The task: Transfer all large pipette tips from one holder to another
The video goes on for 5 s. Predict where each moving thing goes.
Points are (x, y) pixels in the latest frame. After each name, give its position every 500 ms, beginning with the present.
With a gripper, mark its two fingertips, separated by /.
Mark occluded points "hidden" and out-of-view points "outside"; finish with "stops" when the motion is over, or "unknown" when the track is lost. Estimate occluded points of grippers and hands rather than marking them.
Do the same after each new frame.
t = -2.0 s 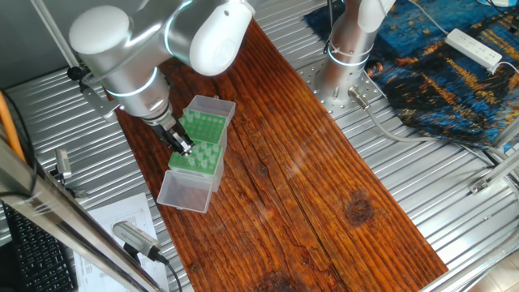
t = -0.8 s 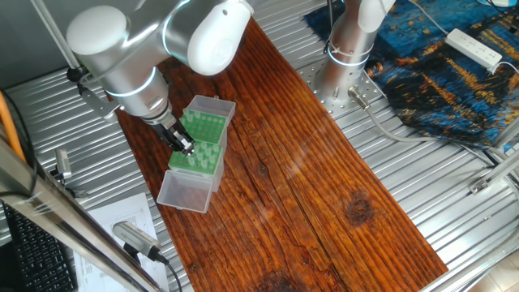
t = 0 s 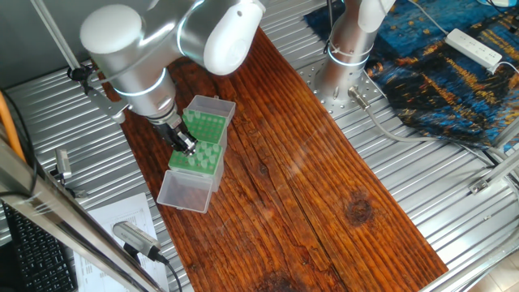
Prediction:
gripper: (188, 154)/(183, 150) (187, 155)/(182, 151) (187, 154)/(182, 150) (187, 153)/(181, 149) (181, 154)/(176, 150) (183, 151)/(177, 148) (183, 152)/(177, 148) (184, 150)/(178, 147) (199, 144)/(192, 142) (205, 144)/(198, 141) (204, 140)/(197, 137)

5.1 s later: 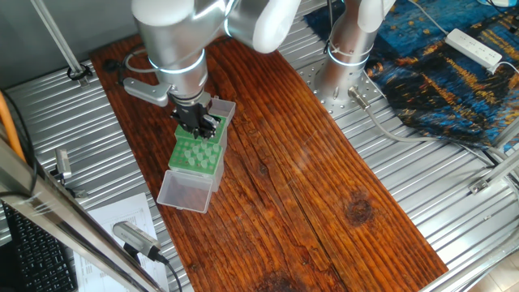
large translucent pipette tip: (205, 155) (205, 155) (205, 155) (205, 155) (205, 155) (205, 155) (205, 155) (205, 154) (205, 151) (200, 145) (190, 136)
gripper: (204, 140)/(197, 137) (203, 141)/(197, 138) (206, 144)/(199, 141) (206, 144)/(200, 142) (206, 145)/(200, 143) (206, 146)/(200, 143) (204, 145)/(201, 144) (205, 143)/(202, 141) (203, 139)/(200, 138) (195, 133)/(192, 131) (186, 125)/(183, 124)

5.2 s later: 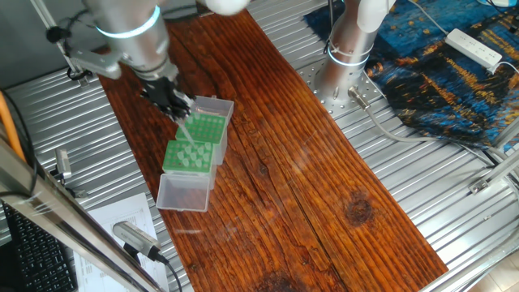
large translucent pipette tip: (186, 132) (184, 121) (188, 106) (192, 100) (193, 100) (202, 98) stops
gripper: (181, 121)/(178, 120) (177, 105)/(174, 104) (182, 89)/(179, 88) (189, 86)/(186, 85) (189, 86)/(185, 85) (198, 85)/(195, 84) (202, 85)/(198, 85) stops

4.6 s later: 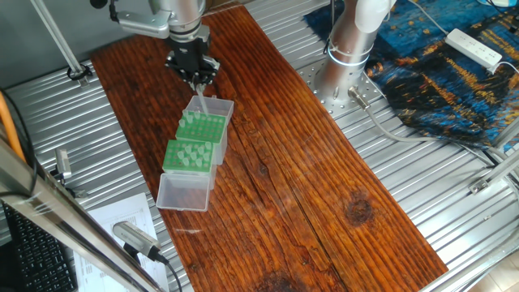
large translucent pipette tip: (202, 100) (202, 100) (203, 101) (203, 102) (207, 113) (212, 126) (212, 126) (212, 126) (212, 126) hidden hidden
gripper: (200, 88)/(197, 87) (202, 87)/(199, 87) (201, 88)/(197, 88) (200, 89)/(197, 88) (202, 89)/(195, 88) (201, 92)/(193, 91) (196, 102)/(189, 101) (192, 118)/(185, 116) (193, 133)/(186, 131) (204, 135)/(198, 133) (206, 140)/(200, 138)

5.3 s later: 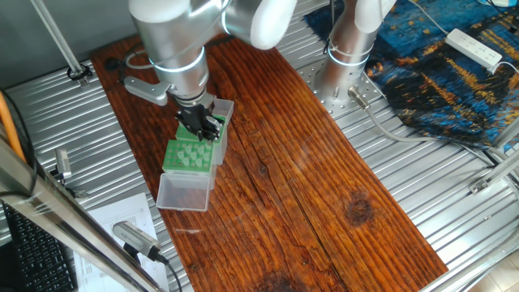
large translucent pipette tip: (211, 154) (211, 154) (211, 154) (211, 154) (211, 154) (211, 154) (211, 154) (211, 153) (212, 151) (207, 146) (200, 142)
gripper: (209, 142)/(202, 139) (209, 143)/(203, 140) (210, 144)/(203, 141) (213, 147)/(200, 142) (211, 147)/(203, 143) (210, 147)/(204, 144) (210, 147)/(204, 144) (208, 145)/(206, 144) (209, 142)/(206, 140) (205, 135)/(202, 134) (193, 130)/(190, 129)

